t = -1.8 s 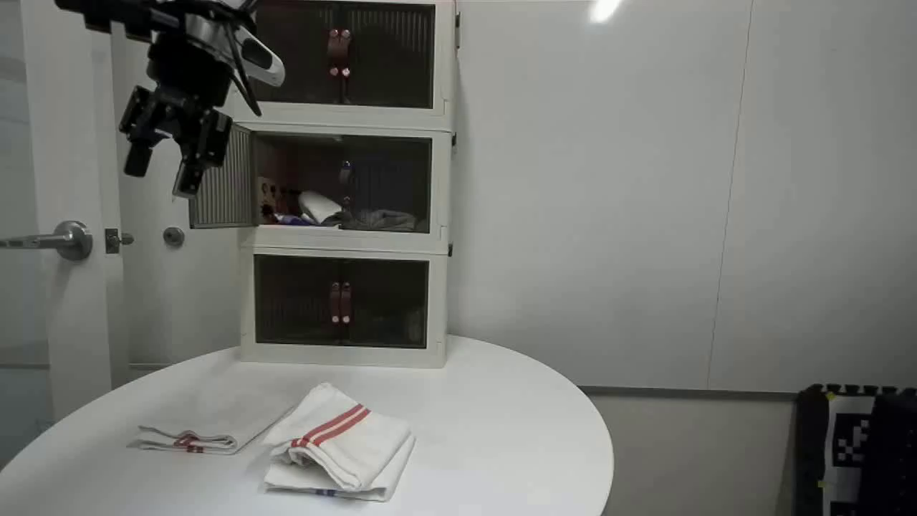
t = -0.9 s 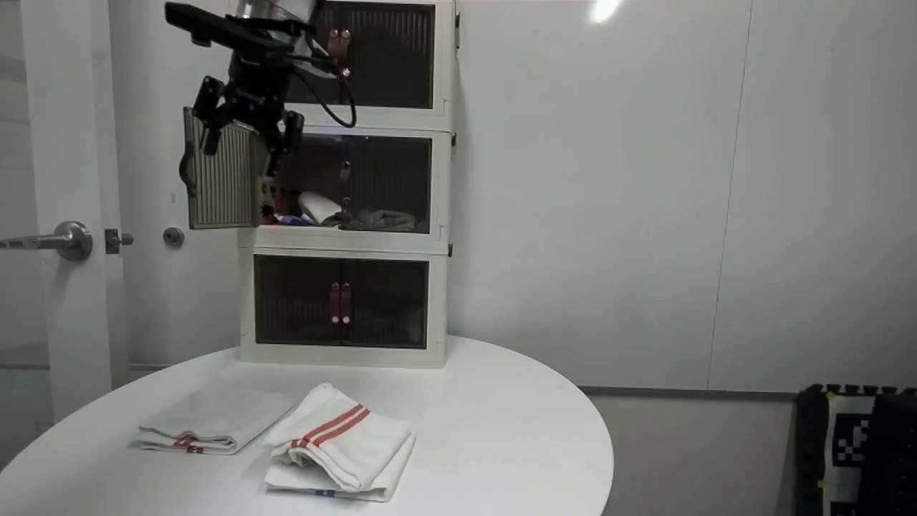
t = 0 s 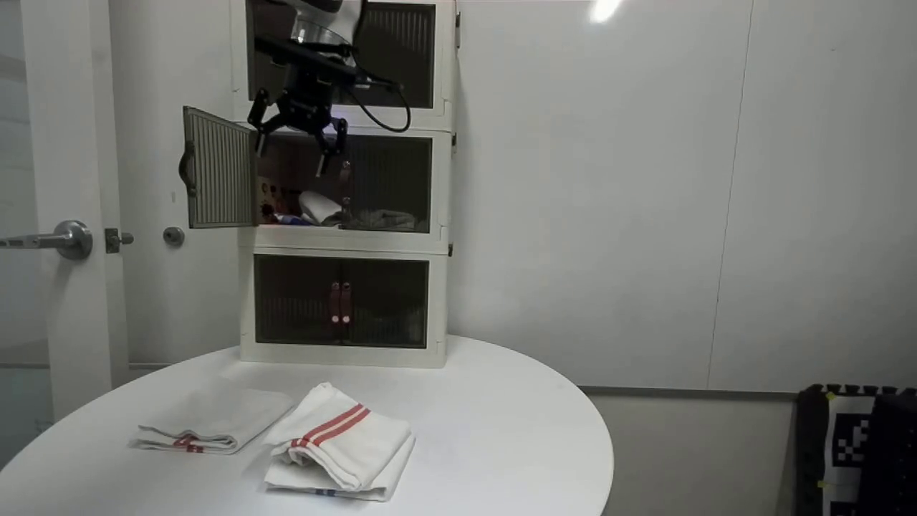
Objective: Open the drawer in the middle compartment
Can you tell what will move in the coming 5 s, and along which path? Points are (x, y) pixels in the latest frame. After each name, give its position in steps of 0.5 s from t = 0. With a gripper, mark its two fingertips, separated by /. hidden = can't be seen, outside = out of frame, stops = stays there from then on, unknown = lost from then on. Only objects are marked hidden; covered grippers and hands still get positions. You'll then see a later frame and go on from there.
gripper: (318, 178)/(265, 161) (319, 180)/(266, 164) (335, 187)/(287, 175) (356, 178)/(313, 161) (335, 170)/(296, 151) (351, 175)/(315, 158) (358, 183)/(323, 168) (348, 188)/(314, 173) (342, 186)/(309, 172) (331, 187)/(297, 172) (320, 186)/(286, 168)

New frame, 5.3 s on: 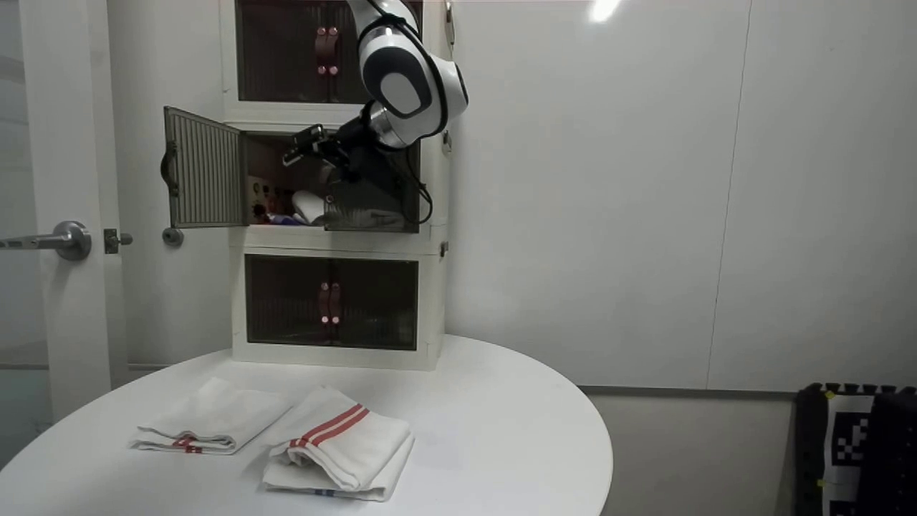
smoky translucent cabinet door with red handle: (372, 181) (372, 181) (372, 181) (372, 181) (372, 181) (372, 181) (372, 181) (372, 181) (373, 181) (375, 181) (393, 179)
gripper: (319, 186)/(284, 166) (343, 176)/(304, 156) (390, 151)/(348, 127) (332, 129)/(289, 99) (338, 85)/(294, 67) (332, 100)/(291, 90) (351, 128)/(317, 121) (360, 133)/(331, 131) (359, 154)/(335, 152) (389, 137)/(366, 141) (412, 144)/(385, 149)

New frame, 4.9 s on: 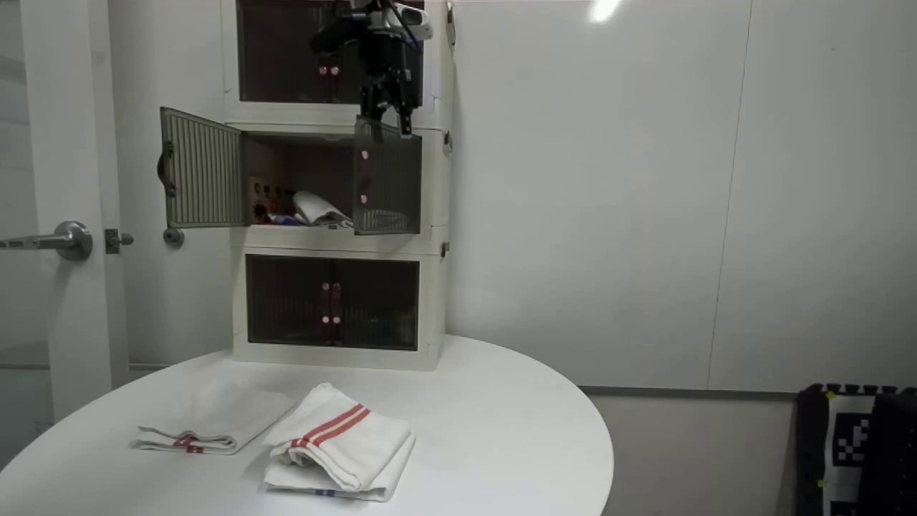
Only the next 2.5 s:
smoky translucent cabinet door with red handle: (388, 179) (421, 178) stops
gripper: (406, 139)/(380, 145) (456, 152)/(417, 155) (429, 131)/(386, 123) (376, 62)/(330, 39) (312, 82)/(263, 56) (306, 151)/(257, 142)

